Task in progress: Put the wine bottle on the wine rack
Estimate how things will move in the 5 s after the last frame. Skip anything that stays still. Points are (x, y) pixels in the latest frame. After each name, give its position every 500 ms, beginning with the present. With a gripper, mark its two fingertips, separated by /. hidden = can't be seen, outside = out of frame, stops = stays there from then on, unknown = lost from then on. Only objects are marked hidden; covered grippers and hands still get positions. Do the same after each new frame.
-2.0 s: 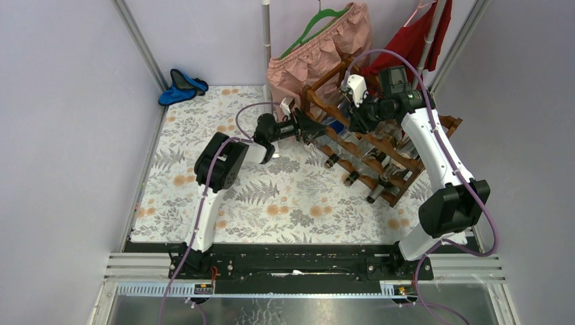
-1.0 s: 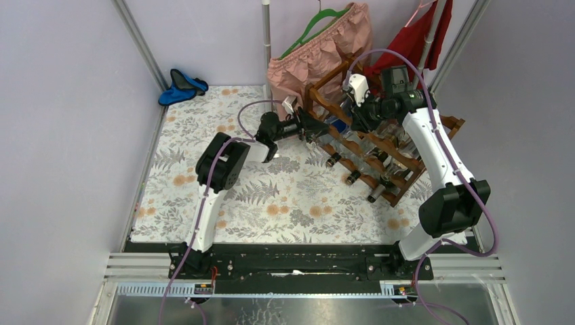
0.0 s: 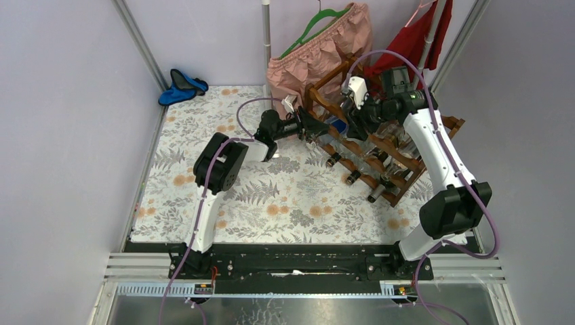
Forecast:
robot's right gripper: (347, 136)/(355, 123) (337, 110)/(351, 92) (337, 87)/(360, 87) (340, 87)/(363, 94) (339, 85)/(361, 95) (332, 85)/(355, 95) (324, 85)/(349, 93) (335, 86)/(357, 96) (334, 88)/(356, 100) stops

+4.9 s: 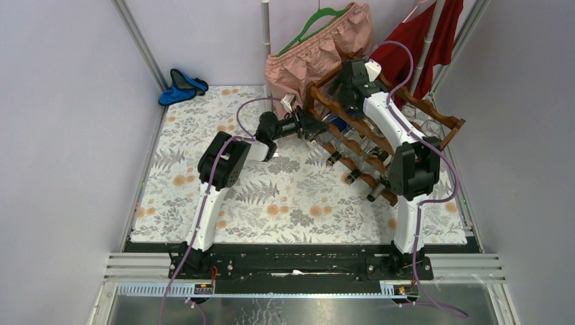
robot's left gripper: (326, 124)/(327, 120) (327, 122)/(327, 119) (327, 122)/(327, 118) (327, 121)/(327, 117) (326, 120)/(327, 117) (325, 120)/(326, 117) (323, 120)/(323, 116) (324, 119)/(324, 115) (324, 118)/(324, 114) (325, 116)/(325, 111) (327, 113)/(327, 108)
robot's right gripper: (334, 91)/(354, 104) (335, 90)/(354, 103) (335, 89)/(354, 102) (334, 89)/(356, 101) (330, 76)/(354, 86) (328, 96)/(353, 82) (335, 121)/(355, 103) (337, 118)/(357, 100) (336, 118)/(356, 100) (339, 125)/(358, 107) (339, 131)/(357, 113)

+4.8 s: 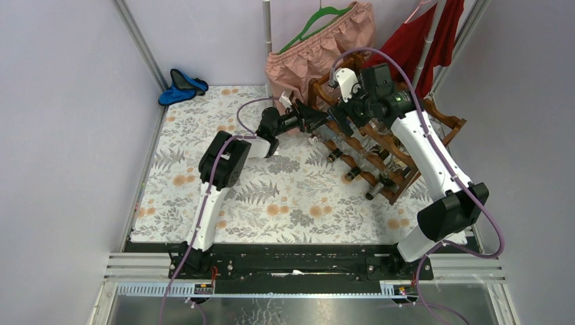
robot's left gripper: (326, 113)/(326, 108) (329, 111)/(329, 106) (330, 111)/(330, 106) (331, 111)/(332, 106) (331, 110)/(333, 106) (326, 105)/(331, 103) (328, 110)/(334, 110) (323, 110)/(331, 111) (319, 110)/(329, 110) (313, 106)/(326, 106) (293, 125)/(308, 126)

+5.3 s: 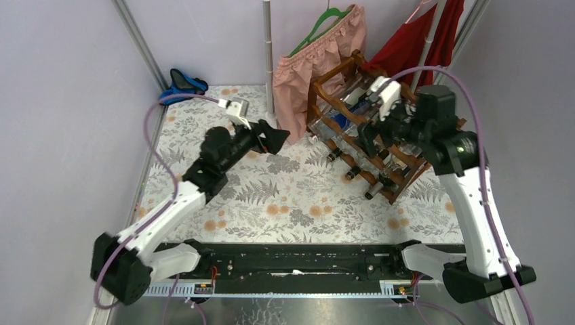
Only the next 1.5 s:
robot's left gripper: (269, 125)/(290, 131) (234, 100)/(258, 114) (212, 112)/(235, 131) (211, 115)/(234, 133)
robot's right gripper: (353, 140)/(373, 117) (374, 132)/(403, 110) (392, 122)/(427, 106) (395, 120)/(431, 103)

